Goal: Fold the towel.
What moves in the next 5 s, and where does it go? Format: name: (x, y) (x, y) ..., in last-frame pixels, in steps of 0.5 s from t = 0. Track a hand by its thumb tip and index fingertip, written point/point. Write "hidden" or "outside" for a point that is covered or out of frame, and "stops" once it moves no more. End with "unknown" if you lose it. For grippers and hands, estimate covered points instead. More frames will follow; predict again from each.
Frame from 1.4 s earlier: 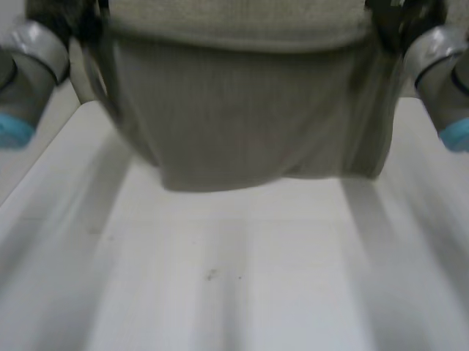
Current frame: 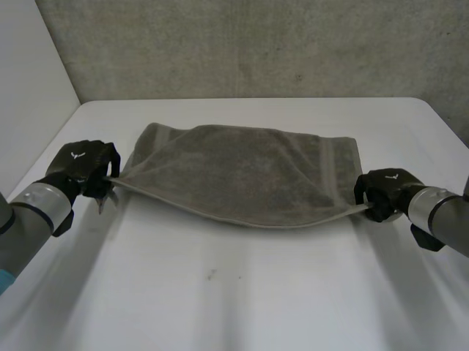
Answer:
gray towel: (242, 173) (251, 215) (245, 192) (248, 189) (244, 188) (248, 189) (248, 189) (270, 193) (282, 197) (258, 198) (239, 198)
left robot hand: (107, 187)/(115, 175) (92, 243)/(103, 231) (119, 171)/(129, 154) (138, 174)/(155, 127) (130, 153)/(146, 97) (119, 166)/(141, 116) (130, 194)/(146, 134) (128, 199)/(144, 137) (128, 201)/(143, 137) (132, 194)/(148, 128) (138, 190)/(154, 122)
right robot hand: (372, 215)/(359, 202) (426, 244)/(407, 233) (379, 173)/(362, 150) (374, 173)/(354, 125) (385, 170)/(363, 116) (383, 186)/(360, 133) (376, 222)/(358, 186) (417, 195)/(403, 170) (431, 175)/(418, 155) (339, 184)/(316, 141) (274, 197)/(244, 142)

